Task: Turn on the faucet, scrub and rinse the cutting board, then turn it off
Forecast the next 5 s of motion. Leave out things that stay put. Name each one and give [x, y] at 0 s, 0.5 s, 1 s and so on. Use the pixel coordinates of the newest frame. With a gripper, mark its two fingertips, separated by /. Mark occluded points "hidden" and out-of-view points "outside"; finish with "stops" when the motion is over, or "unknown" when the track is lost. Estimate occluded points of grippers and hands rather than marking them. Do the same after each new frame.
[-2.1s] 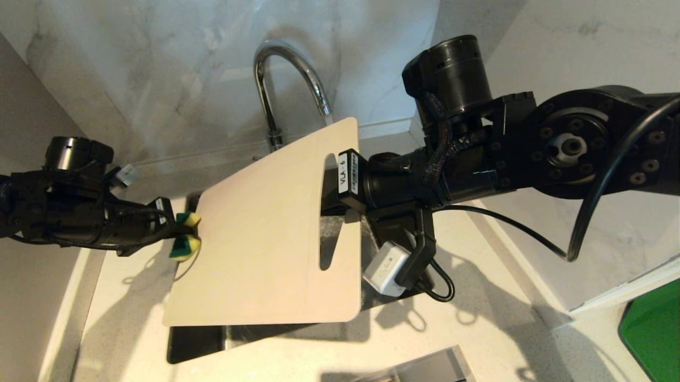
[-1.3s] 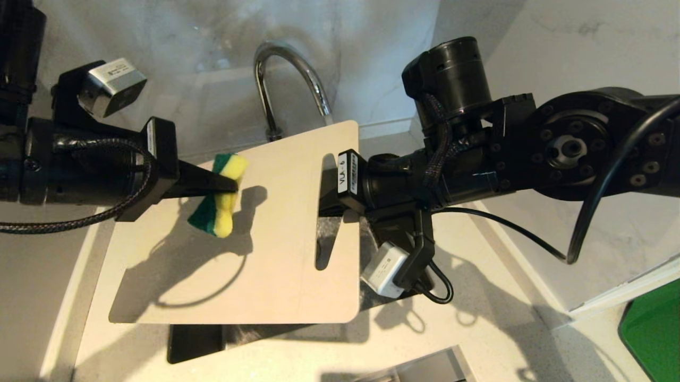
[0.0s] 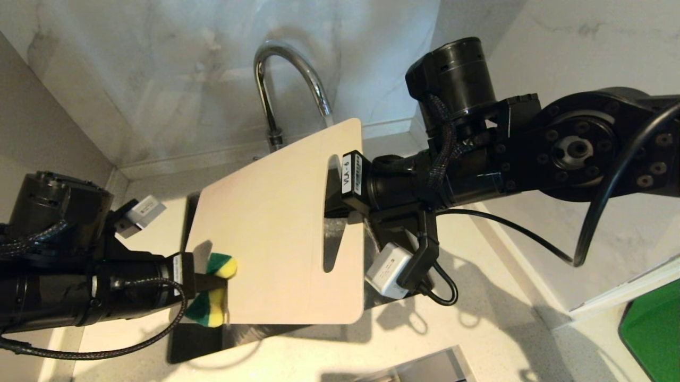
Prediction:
beige cutting board: [277, 237] [272, 236] [268, 234] [260, 235] [251, 238] [252, 241] [273, 246] [289, 247] [283, 244] [277, 243] [271, 251]
yellow and green sponge: [212, 290] [164, 293] [142, 287] [168, 244] [225, 176] [290, 182] [287, 211] [243, 239] [203, 257] [163, 260] [125, 202]
robot's left gripper: [217, 285]/[218, 284] [170, 287]/[171, 287] [146, 297]/[147, 297] [139, 226]/[140, 225] [219, 161]/[220, 160] [313, 182]/[314, 181] [292, 219]/[294, 218] [248, 242]/[249, 241] [200, 262]/[201, 261] [171, 267]/[172, 266] [131, 199]/[132, 198]
robot's right gripper: [319, 212]/[315, 209] [319, 211]/[315, 208] [321, 210]/[316, 208] [320, 210]/[316, 207] [320, 212]/[316, 210] [322, 216]/[317, 213] [324, 218]/[320, 216] [322, 214]/[319, 212] [321, 211]/[318, 209] [324, 213]/[320, 211] [335, 225]/[331, 223]

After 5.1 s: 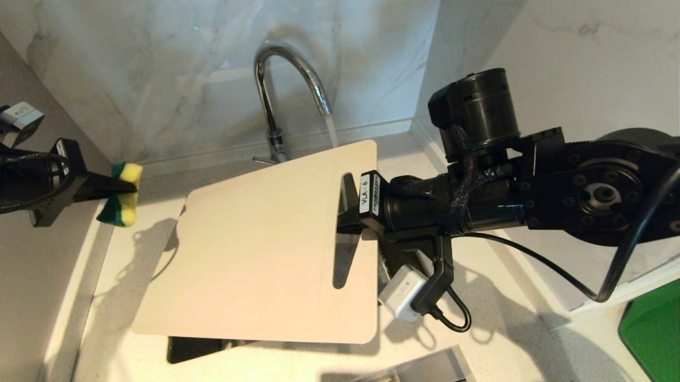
beige cutting board: [270, 251] [294, 251] [301, 246] [315, 236] [319, 229] [329, 224] [330, 222] [330, 222] [328, 224] [317, 230] [303, 235]
yellow and green sponge: [120, 194] [132, 164] [141, 167] [149, 160] [152, 161] [154, 162] [156, 163] [157, 163] [165, 172] [185, 190] [209, 200]
robot's left gripper: [131, 193]/[132, 192] [142, 161]/[143, 160] [151, 162]/[151, 161] [159, 159]/[160, 157] [161, 159]/[161, 158] [163, 160]/[164, 159] [165, 161]/[165, 160] [166, 162]/[166, 161] [169, 165]/[169, 164] [192, 184]/[193, 183] [217, 207]/[218, 206]
robot's right gripper: [335, 226]/[332, 224] [351, 232]/[348, 230] [351, 230]/[348, 228] [356, 223]/[353, 221] [362, 216]/[359, 214] [371, 209]/[368, 207] [372, 205]/[369, 204] [372, 204]/[369, 202] [373, 211]/[370, 209] [361, 215]/[358, 214] [344, 217]/[340, 216]

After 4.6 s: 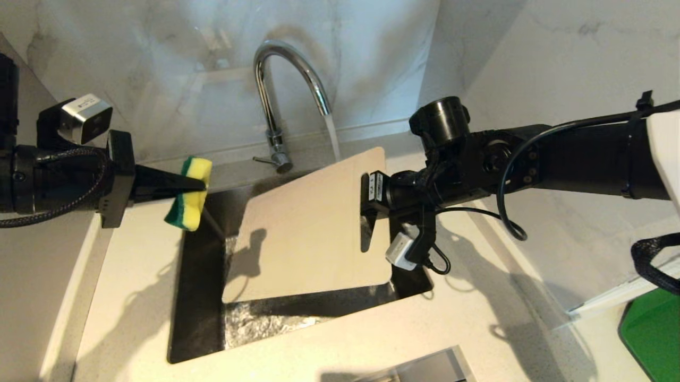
beige cutting board: [314, 231] [300, 235] [285, 239] [272, 244] [273, 247] [278, 248] [284, 247] [283, 244] [277, 240] [267, 238] [267, 238]
yellow and green sponge: [189, 194] [213, 201] [238, 208] [263, 201] [276, 199] [274, 208] [243, 226] [222, 238] [213, 235] [242, 200] [275, 181]
robot's left gripper: [198, 190]/[199, 189] [221, 211]/[222, 210] [250, 228]/[251, 227] [268, 194]/[269, 193] [288, 192]/[289, 192] [275, 209]/[276, 208] [244, 224]/[245, 223] [219, 240]/[220, 240] [210, 234]/[211, 234] [250, 187]/[251, 186] [288, 178]/[289, 177]
robot's right gripper: [361, 213]/[358, 211] [340, 219]/[336, 217] [331, 222]/[327, 220] [323, 222]/[319, 220] [321, 221]/[317, 219] [321, 222]/[317, 220] [321, 220]/[317, 218] stops

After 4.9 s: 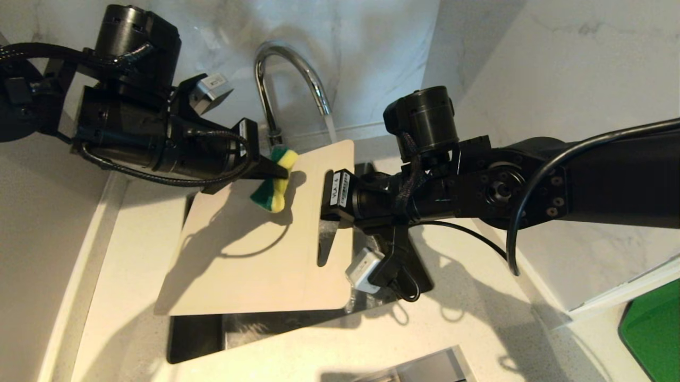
beige cutting board: [265, 237] [273, 241] [281, 245] [284, 245] [282, 246] [275, 245] [268, 240] [275, 238] [287, 242] [287, 242] [276, 240]
yellow and green sponge: [275, 179] [274, 187] [269, 195] [241, 213] [215, 228] [209, 198] [225, 184] [249, 227] [242, 263] [214, 271] [186, 268]
robot's left gripper: [282, 177]/[283, 176] [286, 183]/[287, 183] [272, 194]/[273, 194] [243, 211]/[243, 211] [218, 224]/[219, 224] [207, 205]/[207, 205] [233, 163]/[234, 162] [264, 230]/[265, 229] [244, 260]/[245, 259] [217, 270]/[218, 270] [193, 275]/[194, 274]

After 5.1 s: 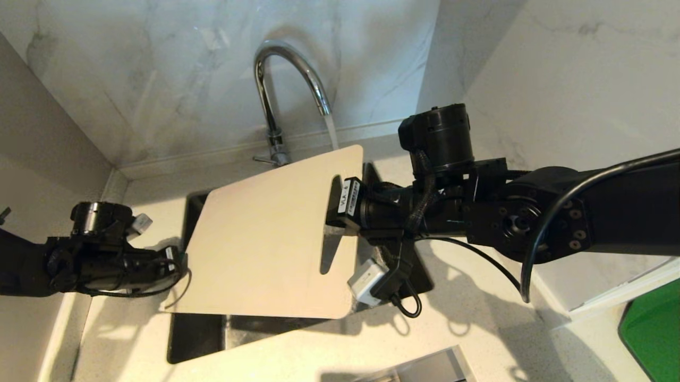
beige cutting board: [273, 240] [268, 240] [268, 238] [268, 235] [275, 246] [280, 243] [285, 241] [291, 236] [298, 230] [304, 227] [299, 231]
yellow and green sponge: [178, 267] [157, 227] [133, 191] [176, 215] [212, 248] [223, 262] [235, 275] [230, 286] [218, 296] [203, 303] [180, 293]
robot's left gripper: [189, 271]/[190, 271] [162, 224]/[163, 223] [134, 185]/[135, 184] [193, 215]/[194, 214] [224, 242]/[225, 241] [237, 264]/[238, 263] [242, 273]/[244, 272] [245, 283]/[246, 283] [228, 297]/[229, 296] [208, 300]/[210, 300] [185, 295]/[186, 295]
robot's right gripper: [324, 220]/[321, 218] [325, 219]/[321, 217] [326, 218]/[322, 215] [325, 211]/[321, 209] [334, 232]/[330, 229] [337, 226]/[333, 223] [338, 221]/[334, 218] [339, 215]/[335, 212] [341, 208]/[337, 205] [344, 204]/[340, 200] [348, 209]/[344, 206]

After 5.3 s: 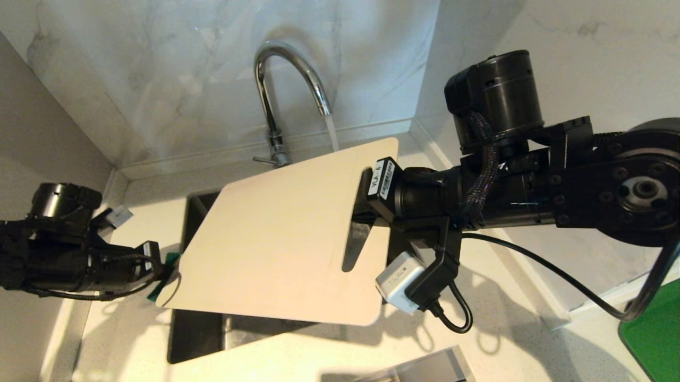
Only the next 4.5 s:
beige cutting board: [290, 238] [302, 246] [361, 244] [424, 242] [472, 224] [467, 196] [478, 194] [490, 206] [495, 240] [495, 269]
yellow and green sponge: [167, 278] [129, 228] [121, 222] [115, 218] [110, 216] [113, 218] [114, 219] [114, 219] stops
robot's left gripper: [174, 275]/[175, 274] [135, 224]/[136, 223] [113, 211]/[114, 210] [117, 212]/[118, 212] [119, 213]/[120, 212] [123, 215]/[124, 214] stops
robot's right gripper: [353, 216]/[349, 213] [364, 222]/[360, 219] [432, 239]/[428, 235] [533, 259]/[531, 253] [528, 235]/[528, 229] [518, 223]/[519, 217] [519, 224]/[520, 217] [525, 237]/[527, 229] [527, 278]/[528, 272] [524, 315]/[524, 310]

